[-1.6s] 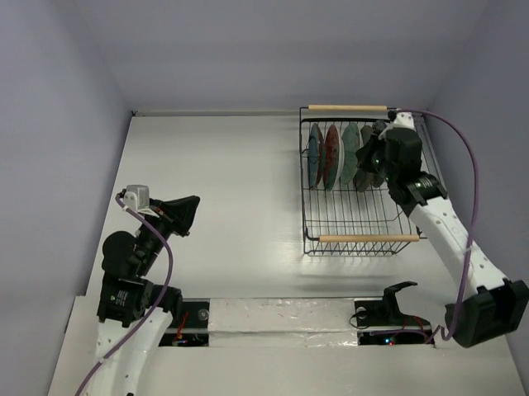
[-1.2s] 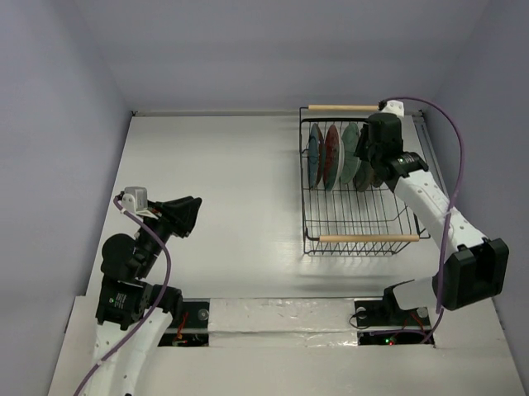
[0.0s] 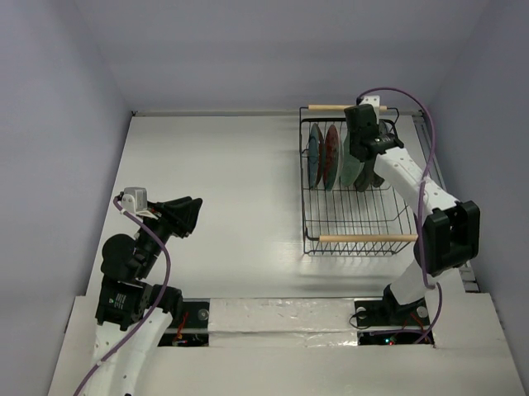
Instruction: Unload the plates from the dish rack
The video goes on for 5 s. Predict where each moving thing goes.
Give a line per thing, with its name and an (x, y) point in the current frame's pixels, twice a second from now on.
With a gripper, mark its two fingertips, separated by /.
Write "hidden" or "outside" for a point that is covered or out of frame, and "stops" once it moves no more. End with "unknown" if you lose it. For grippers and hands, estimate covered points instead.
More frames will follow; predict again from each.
light green flower plate: (352, 154) (370, 131) (339, 118) (228, 174) (214, 191) (216, 192) (218, 194) stops
right gripper: (350, 149)/(358, 148) (374, 139)/(378, 137) (363, 125)/(365, 121) (247, 164)/(249, 160) (230, 180)/(232, 176) (232, 185)/(233, 180) (234, 190)/(234, 183) (244, 191)/(245, 182) (286, 179)/(293, 173) (329, 168)/(340, 164) (354, 158)/(367, 157)

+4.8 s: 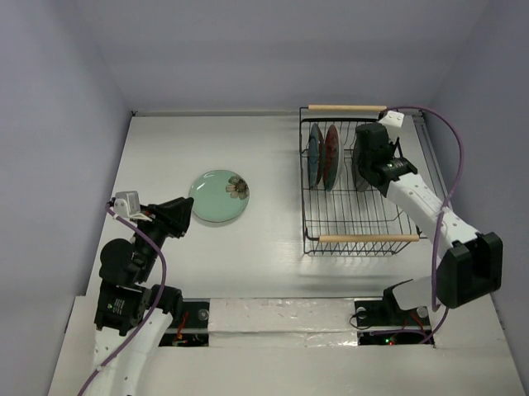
grey reindeer plate: (365, 158) (364, 158) (364, 158) (367, 148) (370, 137) (284, 151) (231, 178) (219, 188) (217, 190) (220, 193) (223, 195)
right gripper: (355, 161)/(369, 159) (355, 157)/(366, 155) (359, 152)/(364, 151) (374, 145)/(378, 142) (389, 138)/(392, 134) (305, 144)/(304, 139) (248, 166)/(246, 162) (236, 177)/(233, 174) (234, 180)/(232, 177) (240, 186)/(229, 179) (247, 188)/(233, 184)

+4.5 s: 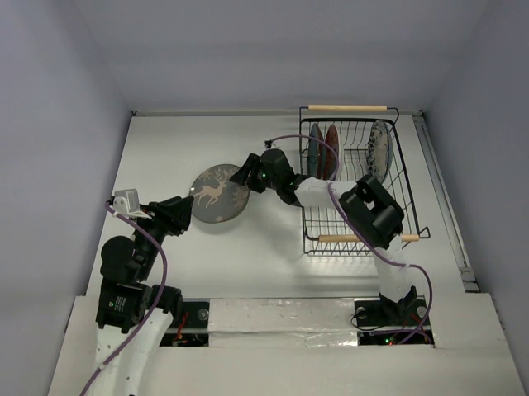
dark teal plate: (316, 156) (316, 156) (316, 156) (316, 156) (316, 156) (316, 156) (316, 156) (317, 159) (324, 141) (299, 127) (237, 168)
right gripper: (240, 186)/(229, 179) (247, 188)/(233, 184) (270, 176)/(267, 173) (303, 157)/(316, 155) (317, 154)/(330, 153) (318, 157)/(331, 156) (309, 158)/(320, 156) (313, 150)/(318, 149) (325, 141)/(329, 139) (314, 130)/(315, 126) (258, 164)/(256, 161)

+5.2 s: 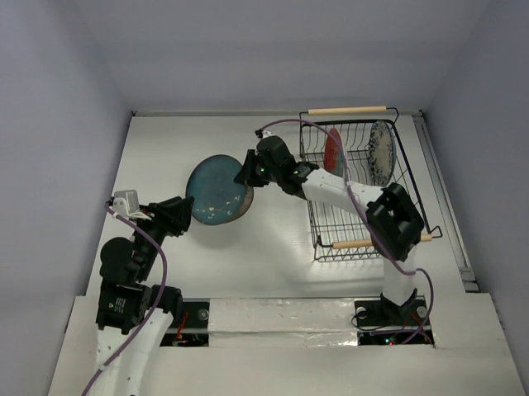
right gripper: (236, 183)/(234, 180) (233, 186)/(231, 182) (240, 188)/(231, 185) (247, 191)/(232, 187) (244, 196)/(229, 193) (239, 201)/(226, 200) (302, 176)/(302, 175) (365, 150)/(378, 150) (374, 150)/(384, 150) (375, 152)/(382, 151) (381, 147)/(386, 147)

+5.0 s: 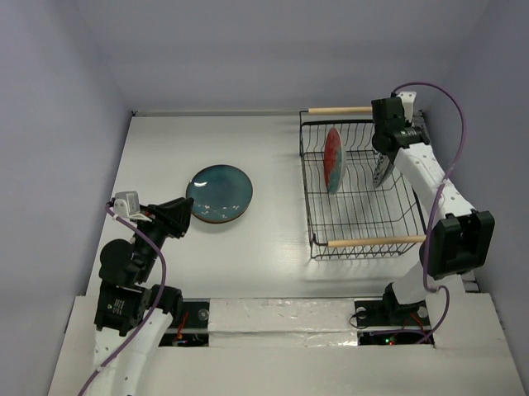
white plate with blue floral rim: (385, 154) (386, 142) (336, 124) (227, 165) (213, 176) (211, 184) (216, 190) (222, 190) stops
right gripper: (381, 147)/(386, 147) (395, 140)/(398, 138) (361, 131)/(359, 126) (249, 159)/(247, 155) (234, 172)/(232, 168) (232, 180)/(229, 177) (240, 189)/(230, 183) (243, 192)/(228, 190) (246, 195)/(234, 197) (294, 170)/(300, 170) (324, 160)/(339, 159)

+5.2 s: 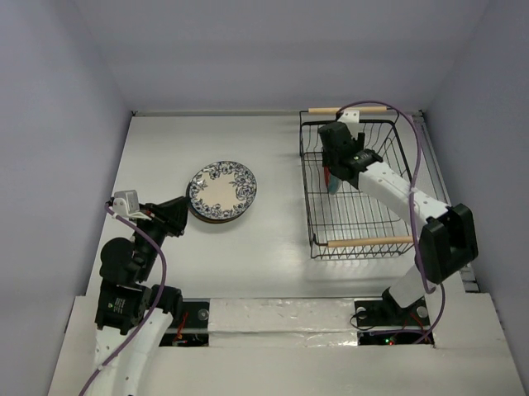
red plate with turquoise flower: (335, 161) (334, 161) (344, 147) (312, 121) (234, 176) (223, 181) (222, 183) (219, 189) stops
left gripper: (184, 197)/(188, 198) (182, 197)/(190, 198) (182, 197)/(190, 198) (181, 197)/(189, 198) (181, 197)/(189, 198) (181, 197)/(190, 198) (181, 197)/(190, 198) (181, 197)/(190, 198) (181, 197)/(190, 198) (167, 189)/(187, 191) (153, 181)/(183, 184)
right gripper: (324, 165)/(339, 163) (328, 158)/(333, 157) (344, 146)/(349, 144) (333, 128)/(333, 123) (254, 172)/(252, 169) (244, 179)/(242, 175) (247, 184)/(240, 180) (247, 197)/(233, 198) (257, 196)/(250, 196) (332, 181)/(338, 182) (405, 165)/(427, 168)

